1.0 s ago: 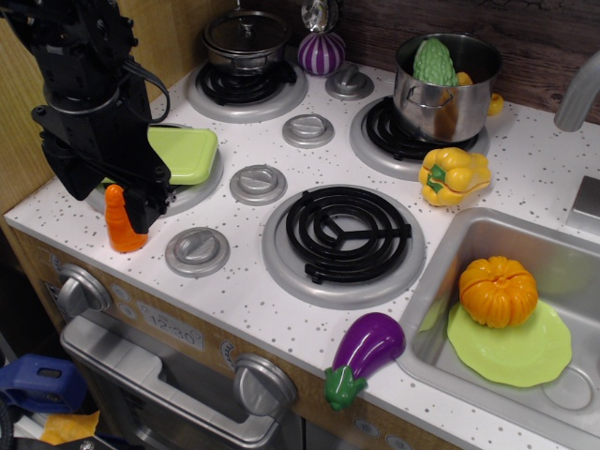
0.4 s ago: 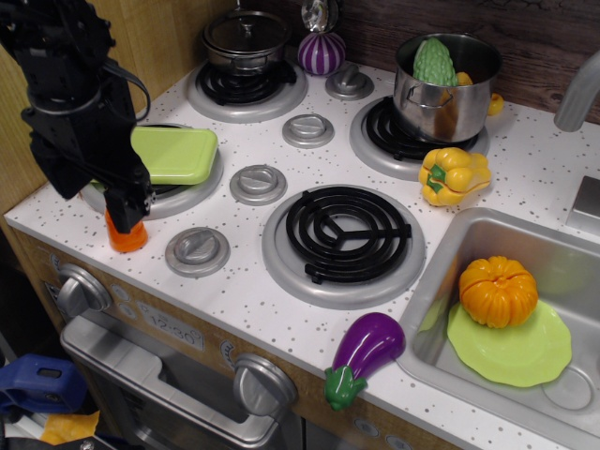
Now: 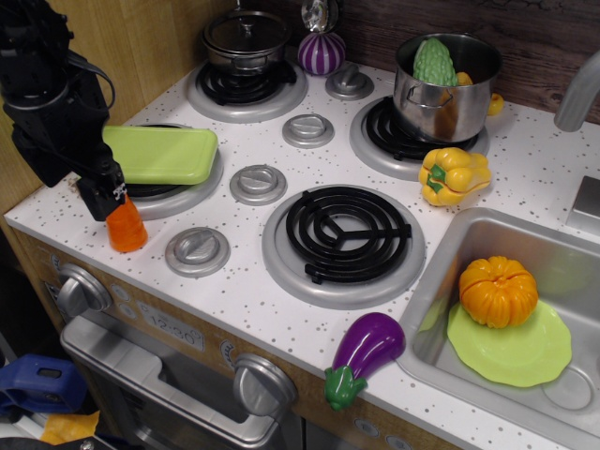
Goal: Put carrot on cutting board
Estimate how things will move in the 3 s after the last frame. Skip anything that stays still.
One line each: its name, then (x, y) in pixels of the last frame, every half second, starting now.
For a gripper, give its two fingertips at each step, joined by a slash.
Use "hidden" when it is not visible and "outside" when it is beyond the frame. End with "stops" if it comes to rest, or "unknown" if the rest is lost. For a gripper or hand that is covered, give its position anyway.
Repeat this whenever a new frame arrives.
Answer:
orange toy carrot: (123, 222) (123, 222) (123, 222) (125, 218) (100, 167) (103, 139) (122, 130)
black robot gripper: (52, 185)/(101, 219) (83, 188)/(130, 219) (91, 207)/(132, 233) (104, 214)/(134, 229) (82, 163)/(110, 178) (85, 135)/(111, 153) (106, 130)/(129, 147)

